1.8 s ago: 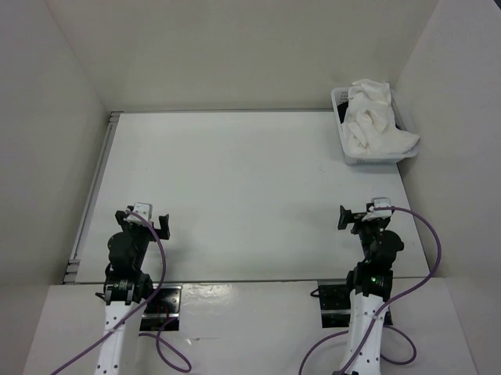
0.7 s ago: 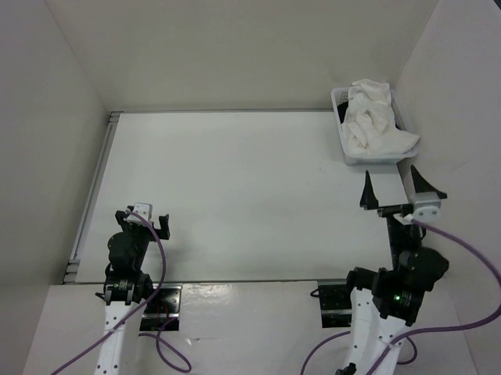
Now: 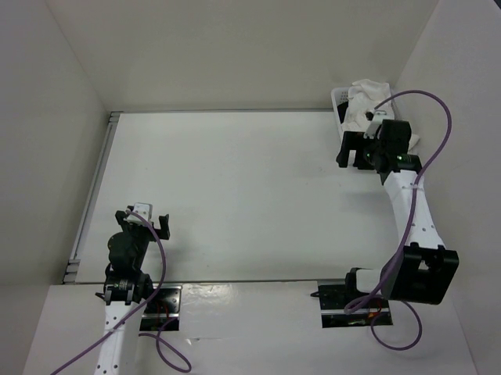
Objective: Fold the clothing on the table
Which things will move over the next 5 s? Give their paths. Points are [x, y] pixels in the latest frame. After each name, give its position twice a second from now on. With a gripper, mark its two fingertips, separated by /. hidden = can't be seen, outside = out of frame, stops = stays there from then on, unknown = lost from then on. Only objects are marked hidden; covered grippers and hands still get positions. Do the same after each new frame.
white pleated skirt: [374, 123] [374, 123] [374, 123] [374, 123] [374, 123] [374, 123] [374, 123] [374, 123] [370, 118] [337, 116] [243, 208]
robot's left gripper: [140, 210]/[167, 214] [140, 210]/[167, 214] [140, 210]/[167, 214] [97, 184]/[134, 184] [101, 150]/[133, 149] [125, 171]/[153, 170] [122, 168]/[152, 169] [128, 171]/[157, 171] stops
robot's right gripper: [339, 159]/[365, 160] [342, 157]/[369, 158] [340, 160]/[367, 161] [340, 160]/[367, 160] [340, 160]/[367, 160] [344, 158]/[373, 157] [346, 134]/[372, 132] [358, 135]/[383, 135] [373, 140]/[373, 140] [346, 81]/[347, 81] [307, 129]/[333, 118]

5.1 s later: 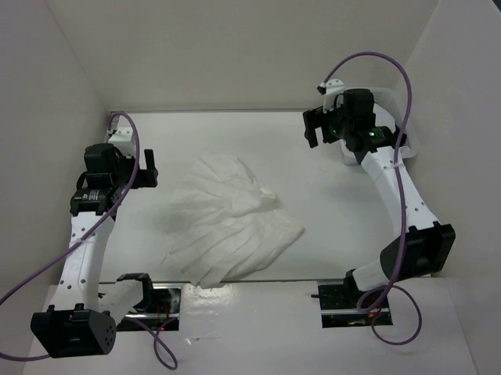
white pleated skirt: [229, 222] [229, 222] [229, 222] [229, 222] [229, 222] [229, 222] [229, 222] [234, 221] [242, 213] [245, 200] [235, 201]
robot's left gripper: [128, 170]/[156, 171] [135, 176]/[162, 178] [195, 177]/[214, 195] [246, 189]/[251, 214] [260, 190]/[261, 210] [263, 185]/[265, 205] [264, 188]/[266, 207] [267, 187]/[267, 187] [266, 134]/[266, 134] [227, 163]/[227, 163] [190, 184]/[191, 184]
robot's right gripper: [305, 134]/[330, 123] [266, 189]/[280, 168] [289, 190]/[307, 172] [337, 174]/[365, 167] [335, 175]/[363, 168] [334, 175]/[362, 168] [334, 175]/[362, 168] [334, 177]/[362, 170] [337, 175]/[366, 170] [322, 174]/[346, 166] [288, 174]/[302, 165]

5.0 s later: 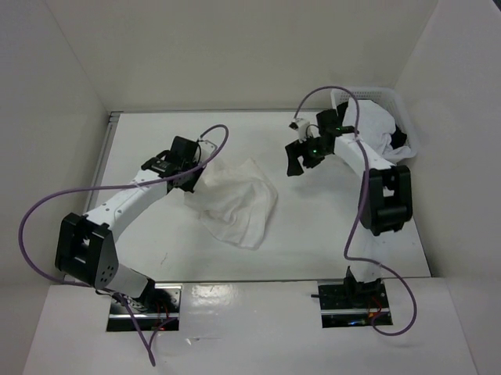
white pleated skirt: [235, 202] [236, 202] [237, 203] [237, 202] [239, 193] [248, 160] [250, 175] [268, 175] [310, 160] [332, 201] [308, 193]
robot's left gripper: [190, 184]/[191, 184] [193, 193]/[194, 193] [195, 193]/[196, 193] [196, 194]/[196, 194] [196, 187]/[196, 188] [183, 142]/[184, 142] [183, 146]/[184, 147] [194, 139]/[195, 139] [159, 143]/[161, 144] [170, 184]/[182, 198] [192, 179]/[207, 200]
robot's right gripper: [287, 174]/[302, 165] [262, 171]/[272, 162] [252, 163]/[259, 158] [247, 165]/[251, 162] [251, 163]/[251, 163] [290, 108]/[290, 108] [295, 123]/[295, 123] [294, 117]/[294, 117] [319, 106]/[319, 106] [325, 140]/[325, 140] [303, 128]/[303, 128]

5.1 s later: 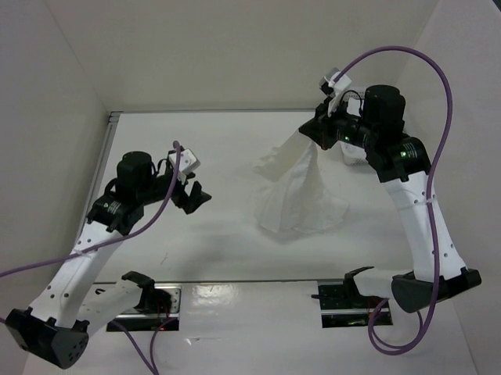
white pleated skirt: [301, 187] [298, 200] [293, 188] [289, 173] [285, 162] [284, 163] [284, 162] [284, 162] [283, 162] [284, 162] [268, 170]
robot's left gripper: [196, 175]/[211, 196] [227, 172]/[237, 193] [241, 182]/[248, 202] [244, 180]/[251, 200] [244, 178]/[254, 197] [237, 169]/[251, 186] [244, 166]/[256, 182] [250, 173]/[256, 181] [250, 167]/[250, 167] [220, 143]/[220, 143] [209, 134]/[209, 134]
robot's right gripper: [301, 127]/[301, 127] [297, 134]/[297, 134] [294, 126]/[294, 126] [290, 103]/[290, 103] [289, 90]/[289, 90] [288, 89]/[288, 89] [288, 89]/[288, 89] [288, 89]/[288, 89] [290, 93]/[290, 93] [307, 103]/[307, 103] [309, 111]/[309, 111]

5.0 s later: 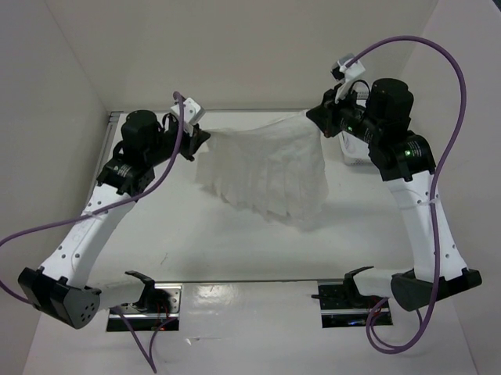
white pleated skirt: [268, 170] [275, 172] [265, 172] [256, 214] [254, 231] [250, 224] [245, 209] stops
robot's left gripper: [209, 134]/[209, 134] [213, 149]/[213, 149] [201, 143]/[201, 143] [191, 194]/[191, 194] [206, 205]/[206, 205] [205, 180]/[205, 180] [199, 146]/[208, 158] [166, 128]/[187, 140] [168, 160]/[189, 172] [130, 170]/[159, 176] [128, 174]/[157, 176]
robot's right gripper: [309, 111]/[309, 111] [310, 112]/[310, 112] [311, 114]/[311, 114] [306, 160]/[306, 160] [292, 171]/[292, 171] [284, 165]/[284, 165] [279, 152]/[285, 147] [284, 134]/[307, 124] [286, 177]/[308, 165] [254, 214]/[269, 196] [239, 205]/[256, 190]

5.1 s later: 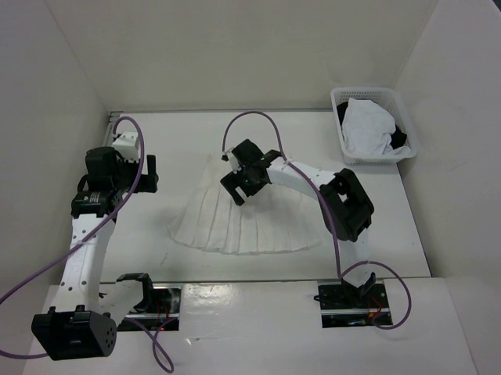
white pleated skirt: [246, 208] [246, 208] [246, 208] [244, 210] [241, 216] [242, 219] stops
robot's left gripper: [128, 174]/[157, 176] [128, 174]/[157, 176] [129, 175]/[157, 177] [128, 175]/[157, 177] [129, 175]/[157, 177] [151, 175]/[175, 180] [194, 177]/[206, 180] [203, 164]/[212, 168] [205, 168]/[209, 170] [209, 172]/[209, 172] [203, 178]/[203, 178]
robot's right gripper: [237, 203]/[255, 189] [240, 198]/[259, 187] [242, 202]/[259, 189] [243, 206]/[259, 191] [243, 215]/[256, 197] [243, 217]/[256, 198] [283, 166]/[303, 152] [281, 174]/[299, 160] [281, 176]/[299, 162] [287, 175]/[306, 163] [292, 179]/[306, 173]

